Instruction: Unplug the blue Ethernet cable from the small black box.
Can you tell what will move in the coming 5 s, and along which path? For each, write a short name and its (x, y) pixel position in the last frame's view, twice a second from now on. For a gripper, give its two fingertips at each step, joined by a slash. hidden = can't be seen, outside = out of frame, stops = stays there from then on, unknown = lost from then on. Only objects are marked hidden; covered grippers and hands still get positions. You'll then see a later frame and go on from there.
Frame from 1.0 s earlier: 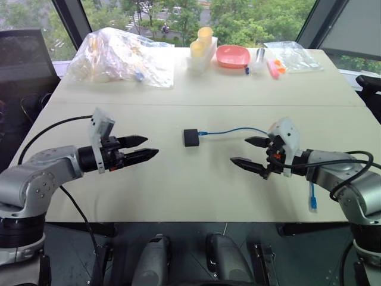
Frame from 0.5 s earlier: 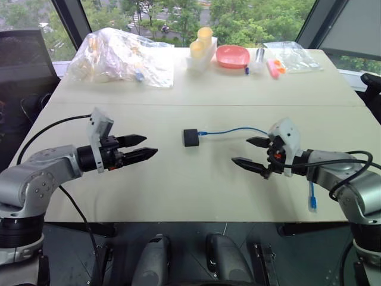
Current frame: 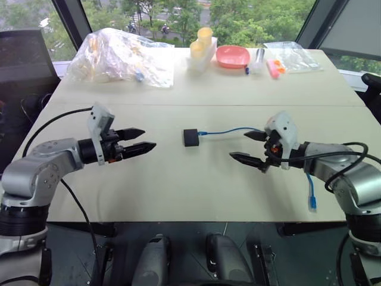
small black box: (191, 138) (189, 138) (186, 138) (190, 112) (183, 85) (182, 82) (177, 89) (176, 91) (171, 97) (167, 78) (168, 77)
blue Ethernet cable: (270, 149) (268, 148) (266, 148) (263, 131) (257, 114) (257, 113) (255, 118) (254, 120) (250, 120) (244, 96) (245, 92)
left gripper: (145, 132)/(157, 144) (154, 123)/(163, 137) (143, 133)/(154, 147) (146, 119)/(157, 130) (164, 94)/(169, 99) (177, 90)/(183, 97) (180, 80)/(183, 85) (179, 83)/(182, 87) (175, 89)/(177, 92) (170, 69)/(173, 72) (171, 68)/(174, 71)
right gripper: (243, 134)/(229, 154) (210, 117)/(199, 135) (201, 127)/(195, 140) (201, 108)/(199, 111) (199, 77)/(198, 82) (199, 74)/(198, 80) (195, 80)/(194, 86) (193, 82)/(192, 88) (220, 87)/(208, 122) (201, 107)/(189, 108) (197, 84)/(181, 82)

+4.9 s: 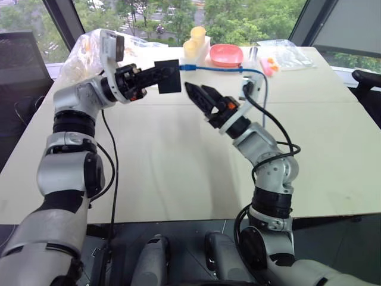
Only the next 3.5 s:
small black box: (168, 76) (168, 77) (167, 83) (167, 85) (168, 86) (157, 77) (184, 110) (197, 125)
blue Ethernet cable: (245, 92) (244, 93) (245, 97) (246, 97) (248, 98) (271, 112) (302, 141) (296, 145)
left gripper: (171, 68)/(174, 71) (171, 70)/(174, 73) (170, 74)/(173, 77) (170, 76)/(173, 78) (171, 77)/(174, 79) (161, 68)/(163, 70) (185, 105)/(187, 108) (198, 120)/(201, 125)
right gripper: (201, 85)/(185, 82) (184, 78)/(164, 80) (184, 78)/(167, 78) (183, 75)/(176, 74) (183, 75)/(180, 75) (213, 87)/(210, 88) (259, 120)/(256, 122) (241, 138)/(222, 143)

